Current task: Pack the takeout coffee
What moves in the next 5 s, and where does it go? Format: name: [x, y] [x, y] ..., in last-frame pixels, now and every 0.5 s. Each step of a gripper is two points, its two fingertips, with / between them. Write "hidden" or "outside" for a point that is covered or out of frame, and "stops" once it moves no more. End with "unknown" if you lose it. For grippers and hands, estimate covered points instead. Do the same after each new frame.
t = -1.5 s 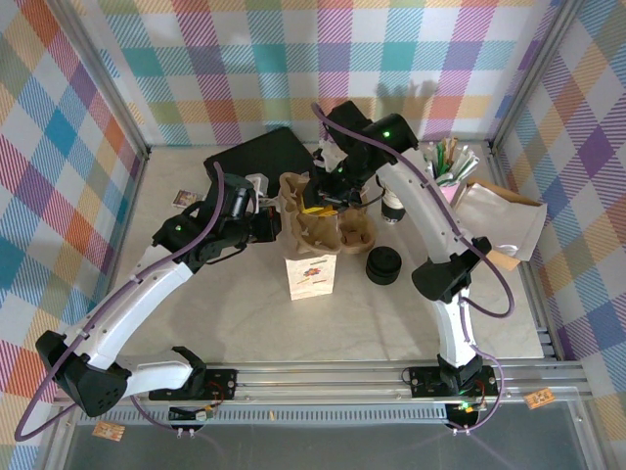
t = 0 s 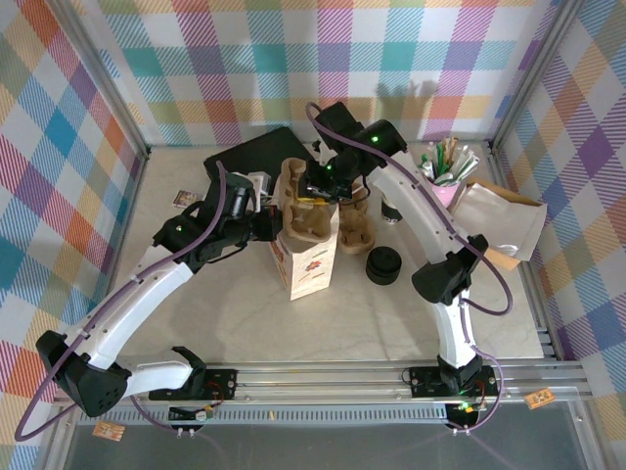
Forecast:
brown pulp cup carrier: [304, 202] [302, 197] [300, 193] [301, 195] [305, 202] [308, 209] [311, 214] [313, 219] [314, 228] [316, 234] [318, 239]
robot's right gripper: [304, 197]/[313, 199] [299, 194]/[307, 197] [301, 189]/[308, 194] [302, 190]/[308, 194] [304, 197]/[311, 199] [302, 209]/[309, 209] [311, 213]/[319, 212] [308, 218]/[316, 217] [315, 232]/[322, 231] [311, 233]/[318, 232] [306, 237]/[319, 235]

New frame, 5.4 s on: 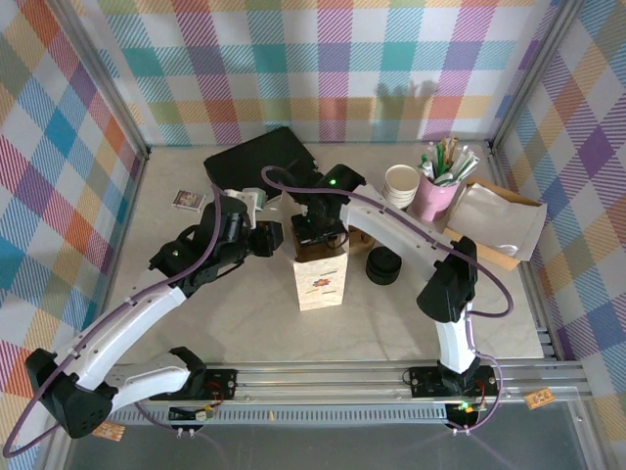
brown pulp cup carrier: [318, 244] [319, 246] [318, 252] [317, 257] [316, 260] [315, 261] [312, 261] [309, 261] [308, 260] [316, 258] [318, 258]
robot's left gripper: [273, 229]/[281, 229] [278, 228]/[282, 228] [280, 229]/[281, 229] [277, 232]/[277, 232] [275, 233]/[275, 233] [273, 234]/[274, 234] [271, 235]/[271, 235] [265, 234]/[265, 234] [263, 229]/[268, 229] [265, 228]/[274, 227] [269, 231]/[283, 228]
robot's right gripper: [307, 241]/[318, 238] [308, 245]/[318, 242] [308, 252]/[318, 249] [310, 263]/[320, 260] [311, 267]/[321, 265] [310, 268]/[320, 266] [309, 268]/[319, 265] [296, 251]/[311, 248] [296, 244]/[311, 241] [296, 236]/[310, 233] [295, 234]/[309, 231]

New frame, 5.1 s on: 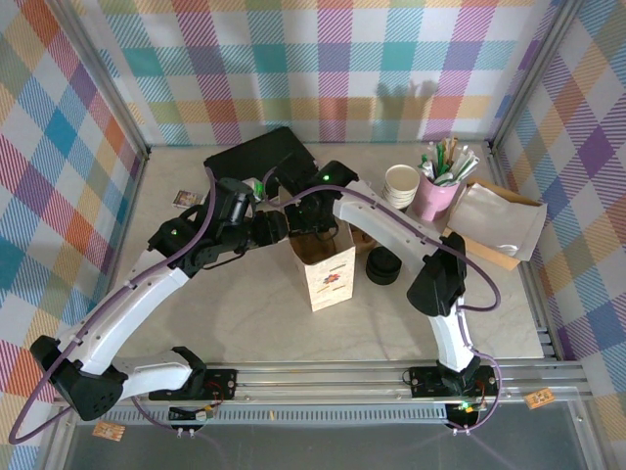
white paper bag: [319, 248] [318, 246] [318, 244] [317, 242] [310, 244] [301, 247] [299, 248] [296, 246] [292, 245] stops
brown pulp cup carrier: [318, 258] [318, 257] [318, 257] [317, 256] [311, 258] [301, 258] [297, 257] [296, 256] [296, 256] [295, 261] [296, 261]
robot's left gripper: [270, 229]/[284, 226] [270, 229]/[284, 225] [272, 231]/[288, 226] [277, 231]/[292, 227] [280, 233]/[281, 233] [269, 236]/[269, 236] [268, 238]/[268, 238] [268, 235]/[268, 235] [270, 225]/[270, 225] [252, 229]/[272, 227] [259, 233]/[267, 233]
robot's right gripper: [295, 231]/[309, 229] [298, 215]/[311, 213] [303, 200]/[317, 198] [312, 191]/[326, 189] [337, 175]/[352, 174] [364, 178]/[379, 175] [359, 173]/[373, 169] [357, 170]/[371, 166] [359, 175]/[374, 172] [374, 187]/[390, 185] [429, 224]/[470, 234]

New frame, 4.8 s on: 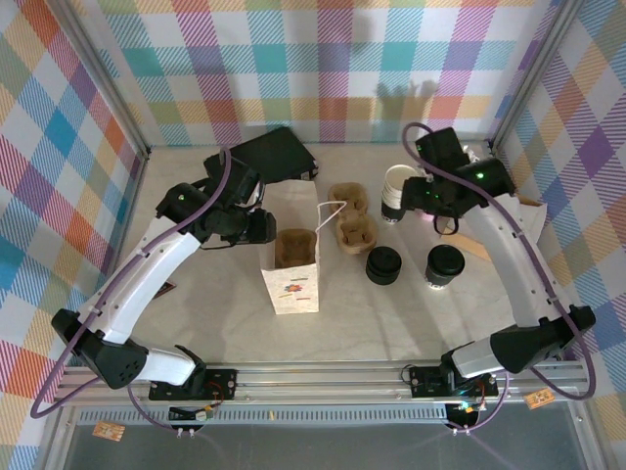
black lidded coffee cup: [444, 266] [444, 266] [444, 266] [444, 266] [444, 266] [444, 266] [444, 266] [440, 250] [436, 233] [414, 215] [381, 197]
robot's left gripper: [255, 233]/[269, 232] [263, 234]/[264, 234] [263, 234]/[263, 234] [264, 233]/[264, 233] [263, 234]/[263, 234] [263, 234]/[263, 234] [263, 234]/[263, 234] [263, 235]/[264, 235] [264, 235]/[264, 235] [266, 239]/[266, 239] [267, 240]/[267, 240]
robot's right gripper: [412, 199]/[443, 203] [427, 254]/[467, 264] [429, 258]/[467, 269] [429, 257]/[466, 268] [429, 259]/[465, 271] [428, 259]/[464, 270] [430, 260]/[462, 269] [431, 260]/[461, 268] [433, 239]/[465, 246] [397, 205]/[431, 206] [358, 178]/[393, 179]

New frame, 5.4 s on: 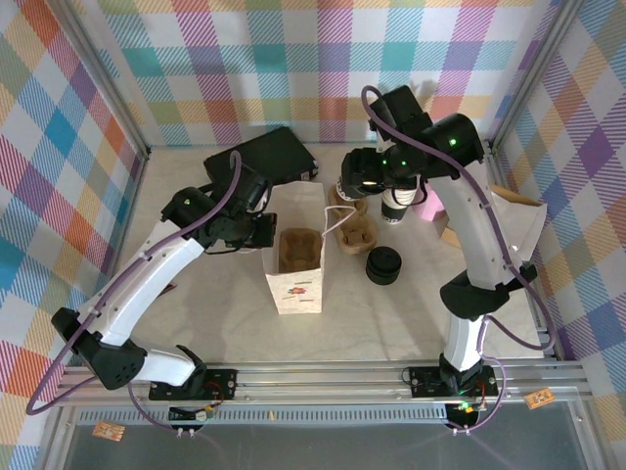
white paper bag: [295, 247] [284, 238] [280, 240] [286, 243] [292, 245] [300, 246] [316, 237] [324, 237] [323, 245] stops
brown pulp cup carrier: [299, 261] [282, 247] [269, 249] [276, 252] [283, 255] [292, 256] [312, 246] [323, 247] [323, 256] stops
black lidded coffee cup: [355, 183] [349, 168] [305, 173] [305, 189] [304, 205] [305, 216] [311, 211] [314, 213] [314, 225] [315, 232] [318, 238]
robot's left gripper: [267, 236]/[267, 236] [254, 226]/[254, 226] [262, 226]/[262, 226] [271, 224]/[271, 224] [284, 226]/[284, 226] [281, 228]/[281, 228] [289, 224]/[289, 224] [294, 224]/[294, 224] [289, 231]/[290, 231] stops
robot's right gripper: [352, 177]/[386, 178] [348, 165]/[382, 167] [312, 170]/[344, 170] [298, 194]/[330, 191] [301, 207]/[334, 204] [295, 214]/[328, 213] [301, 211]/[334, 210] [305, 207]/[339, 206] [302, 221]/[334, 217] [303, 230]/[334, 223] [305, 237]/[335, 230]

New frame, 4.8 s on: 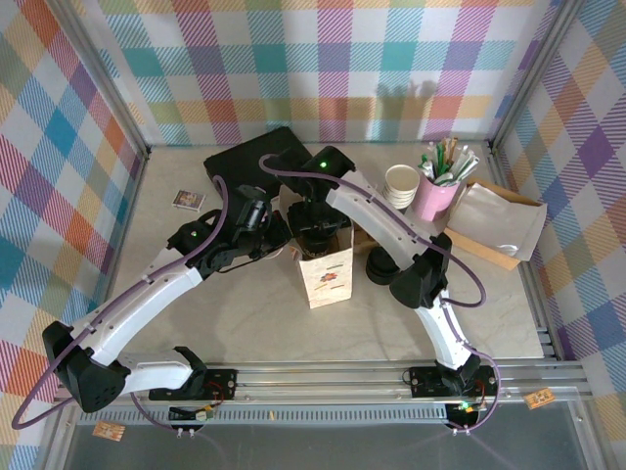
white paper bag: [320, 247] [321, 247] [320, 252] [319, 258] stops
black lidded coffee cup: [316, 236] [322, 240] [321, 243] [319, 247] stops
robot's left gripper: [287, 233]/[287, 233] [289, 233]/[289, 233] [290, 234]/[290, 234] [290, 245]/[290, 244] stops
robot's right gripper: [304, 234]/[334, 227] [308, 239]/[338, 231] [308, 239]/[338, 231] [305, 243]/[334, 234] [309, 250]/[337, 239] stops

